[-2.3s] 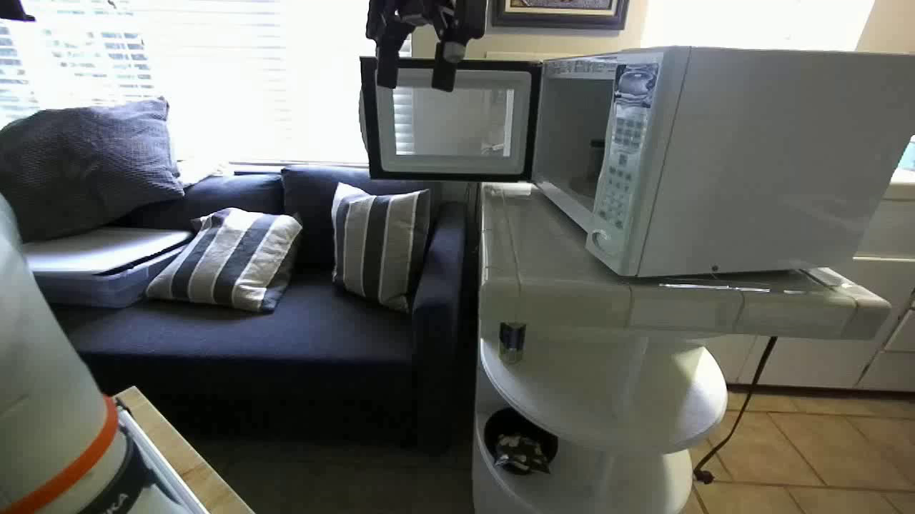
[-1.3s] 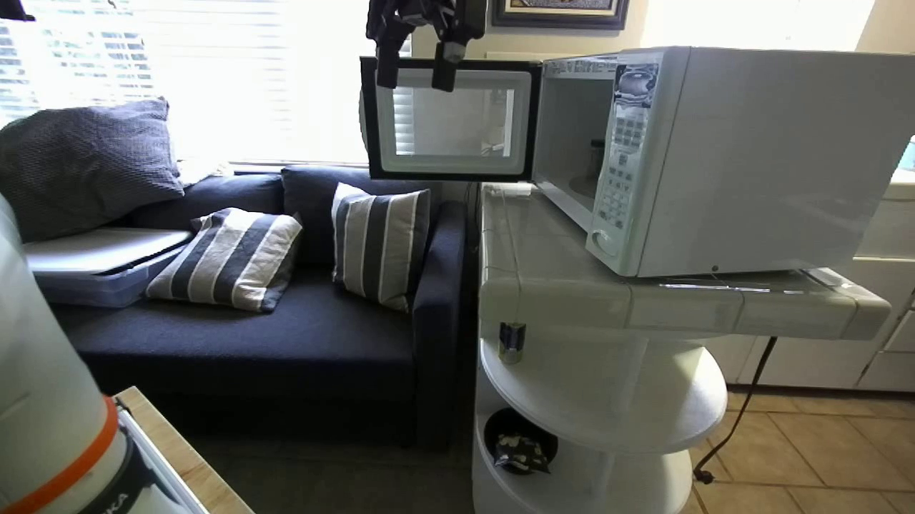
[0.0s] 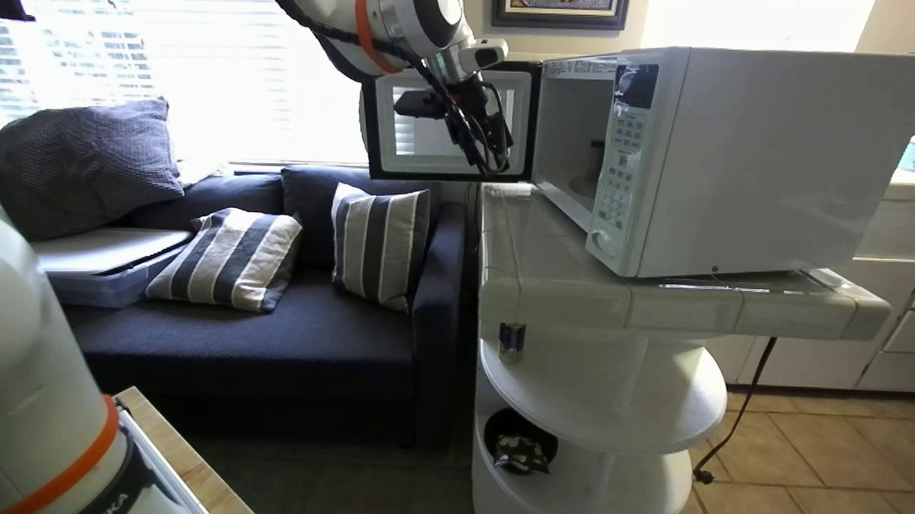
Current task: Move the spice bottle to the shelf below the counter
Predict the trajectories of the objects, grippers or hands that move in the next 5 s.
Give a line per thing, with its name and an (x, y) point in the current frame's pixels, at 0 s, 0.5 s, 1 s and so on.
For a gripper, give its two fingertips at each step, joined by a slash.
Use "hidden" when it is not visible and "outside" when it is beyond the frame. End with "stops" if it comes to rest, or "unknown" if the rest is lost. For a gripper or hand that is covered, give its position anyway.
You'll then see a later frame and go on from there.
gripper: (505, 169)/(476, 164) (534, 167)/(507, 161) (555, 164)/(529, 156) (573, 156)/(548, 150) (592, 153)/(565, 149) (592, 152)/(565, 149) (589, 151)/(563, 147) (584, 151)/(561, 145) (593, 148)/(571, 140) (600, 148)/(577, 140) (607, 148)/(584, 140)

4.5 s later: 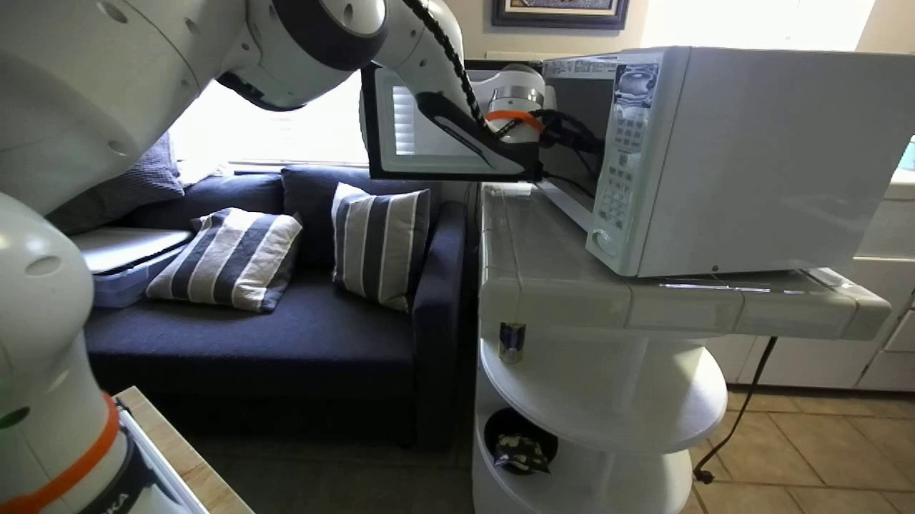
spice bottle with black cap: (599, 161) (599, 161) (599, 161) (599, 158) (595, 144) (581, 135) (563, 132) (545, 129) (535, 127) stops
gripper: (600, 148)/(577, 139) (606, 148)/(583, 140) (613, 152)/(596, 147) (609, 149)/(598, 147) (602, 119)/(591, 118) (593, 123)/(581, 125) (580, 130)/(568, 131) (559, 125)/(547, 126) (544, 111)/(533, 112) stops

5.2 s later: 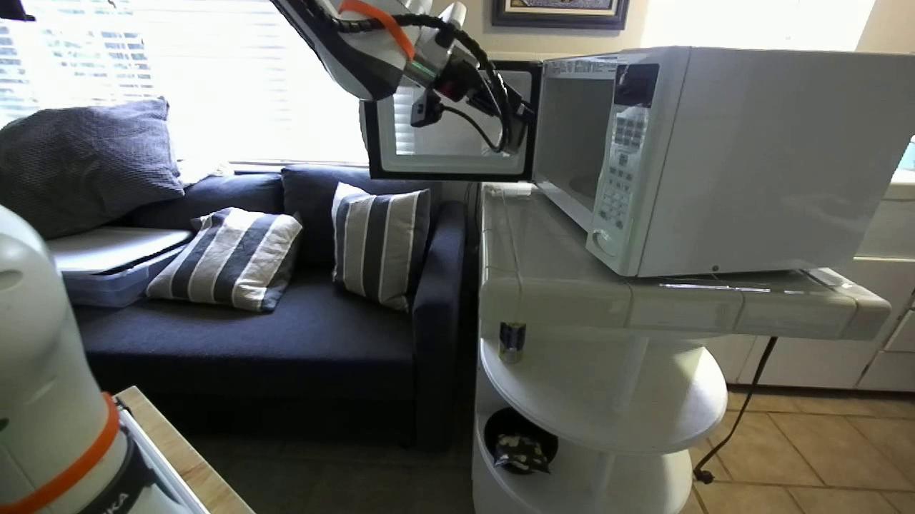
spice bottle with black cap: (518, 130) (467, 151) (431, 186) (427, 232) (424, 267) (430, 295) (439, 313) (445, 316) (465, 324) (486, 345) (499, 360)
gripper: (530, 118)/(520, 120) (474, 126)/(467, 126) (445, 173)/(442, 169) (440, 222)/(438, 214) (436, 257)/(432, 248) (444, 284)/(438, 275) (454, 304)/(448, 296) (458, 303)/(451, 295) (476, 313)/(471, 304) (497, 340)/(493, 329) (508, 354)/(503, 342)

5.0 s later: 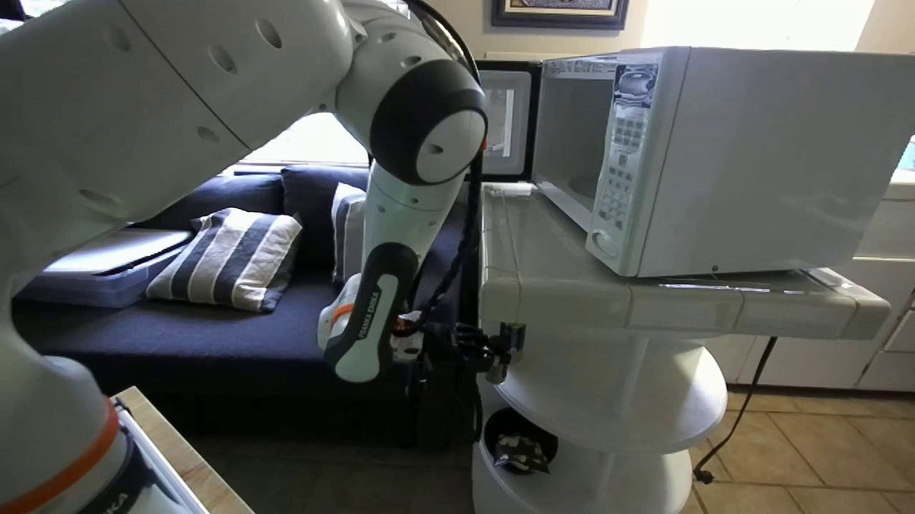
spice bottle with black cap: (499, 360) (498, 348) (505, 347) (514, 355) (520, 358) (520, 367) (520, 368) (520, 367) (517, 358) stops
gripper: (508, 354)/(503, 342) (508, 344)/(503, 332) (514, 339)/(509, 327) (524, 351)/(519, 338) (528, 352)/(523, 339) (531, 359)/(525, 344) (528, 366)/(519, 341) (527, 366)/(518, 340) (516, 350)/(506, 326) (515, 362)/(505, 337) (514, 383)/(504, 356)

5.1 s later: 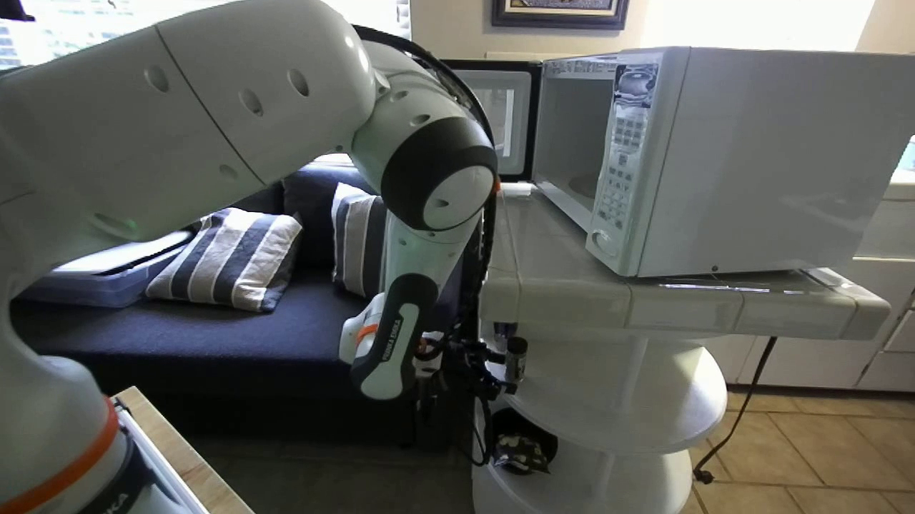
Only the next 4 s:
gripper: (515, 384)/(505, 357) (504, 380)/(493, 354) (480, 371)/(468, 344) (455, 335)/(443, 312) (432, 299)/(419, 284) (415, 252)/(396, 247) (430, 195)/(402, 193) (473, 130)/(437, 134) (493, 116)/(452, 119)

